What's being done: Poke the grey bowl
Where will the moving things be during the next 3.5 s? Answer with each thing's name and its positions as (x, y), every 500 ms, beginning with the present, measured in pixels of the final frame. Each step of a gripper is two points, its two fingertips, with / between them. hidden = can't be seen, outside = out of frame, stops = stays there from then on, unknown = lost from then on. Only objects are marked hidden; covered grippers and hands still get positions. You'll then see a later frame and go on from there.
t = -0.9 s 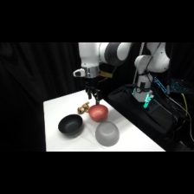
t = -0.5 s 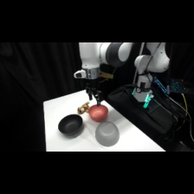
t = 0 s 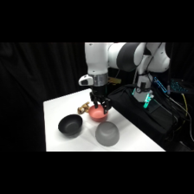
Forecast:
black two-finger robot gripper: (96, 108)/(105, 114) (100, 114)/(106, 118) (103, 120)/(106, 122) (106, 126)/(107, 127) (107, 127)/(108, 128) (107, 125)/(108, 126) (104, 117)/(109, 120) (99, 109)/(111, 116)

